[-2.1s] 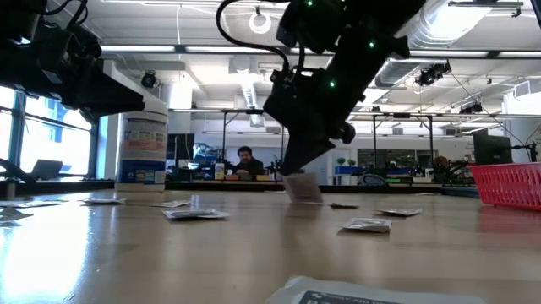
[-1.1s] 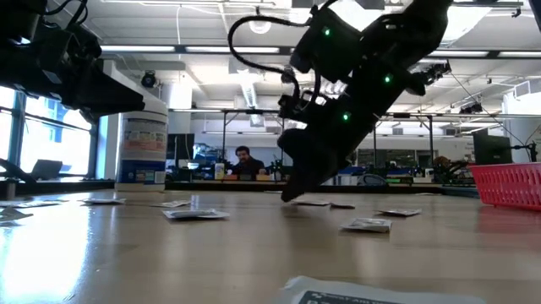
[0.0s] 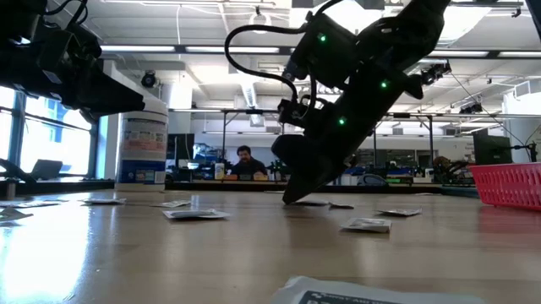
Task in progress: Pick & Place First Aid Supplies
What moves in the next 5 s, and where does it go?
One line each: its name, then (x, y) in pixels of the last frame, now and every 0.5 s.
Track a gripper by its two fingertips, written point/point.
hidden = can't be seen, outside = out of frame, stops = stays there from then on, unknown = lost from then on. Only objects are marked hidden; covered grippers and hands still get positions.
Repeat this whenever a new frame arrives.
small white sachet: (310, 203) (307, 197) (398, 161) (490, 126) hidden hidden hidden hidden hidden hidden hidden
robot's right gripper: (287, 206)/(293, 203) (296, 213)/(297, 212) (319, 143)/(319, 143) (460, 118)/(461, 118) (528, 174)/(528, 174) (526, 159)/(536, 155) outside outside outside outside outside

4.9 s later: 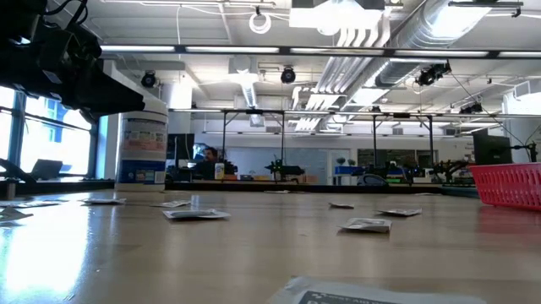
large white first aid packet: hidden hidden (538, 240) (538, 239) (538, 237) (538, 227) (538, 230) (538, 233) (537, 236) (535, 239) (534, 241)

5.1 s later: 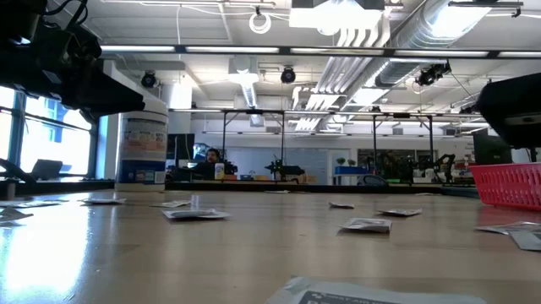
large white first aid packet: (534, 241) (527, 241) (522, 241) (485, 110) (508, 117) (528, 153) (526, 165) hidden hidden hidden hidden
large white first aid packet: (372, 297) (372, 297) (372, 297) (372, 297) (372, 297) (372, 297) (372, 297) (372, 297) (372, 297) (372, 297) (409, 295)
robot's right gripper: outside outside outside (513, 98)/(512, 98) (482, 100)/(482, 100) (511, 146)/(512, 146) (511, 161)/(512, 161) (504, 161)/(509, 158) (393, 63)/(390, 73) (376, 149)/(347, 155) outside/(398, 295)

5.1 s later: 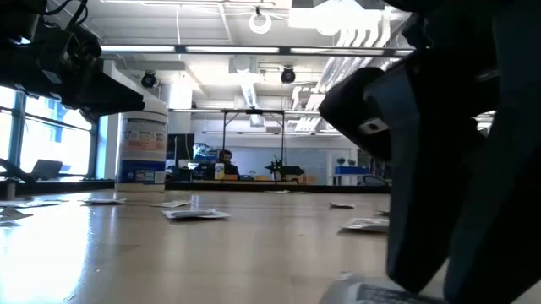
large white first aid packet: (418, 294) (443, 281) (467, 267) (492, 254) (469, 251) (445, 248) (437, 247) (437, 247) (437, 247) (447, 248) (438, 232)
robot's right gripper: outside/(423, 302) (479, 183)/(452, 179) (475, 99)/(437, 111) (445, 186)/(422, 180) outside (501, 245)/(477, 234) (469, 185)/(443, 179) (481, 260)/(410, 228) (464, 273)/(410, 243) outside/(416, 299) outside

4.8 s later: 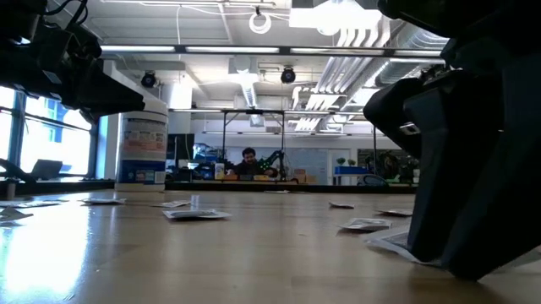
large white first aid packet: (452, 248) (414, 183) (480, 103) hidden hidden hidden hidden hidden hidden hidden hidden
square white wipe packet: (196, 215) (196, 215) (196, 215) (196, 215) (196, 215) (196, 215) (196, 215) (196, 215) (194, 214) (194, 211) (211, 186)
robot's right gripper: outside (406, 226)/(405, 226) (463, 81)/(463, 81) (536, 159)/(536, 159) outside (463, 98)/(458, 101) (294, 112)/(291, 118) (190, 186)/(191, 184) (178, 226)/(181, 220) (196, 232)/(197, 230) (192, 169)/(192, 169)

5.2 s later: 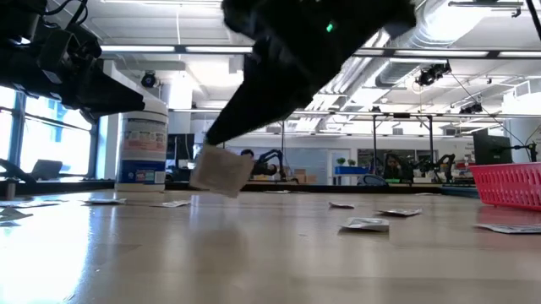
square white wipe packet: (221, 171) (300, 132) (397, 140) (457, 136) hidden hidden hidden hidden hidden hidden hidden
robot's right gripper: (210, 138)/(210, 138) (289, 99)/(289, 99) (382, 123)/(382, 123) (444, 116)/(444, 116) (504, 136)/(504, 136) (528, 153)/(528, 151) (446, 76)/(440, 84) (510, 145)/(484, 149) (520, 191)/(486, 187) (534, 252)/(491, 237) (496, 246)/(480, 239)

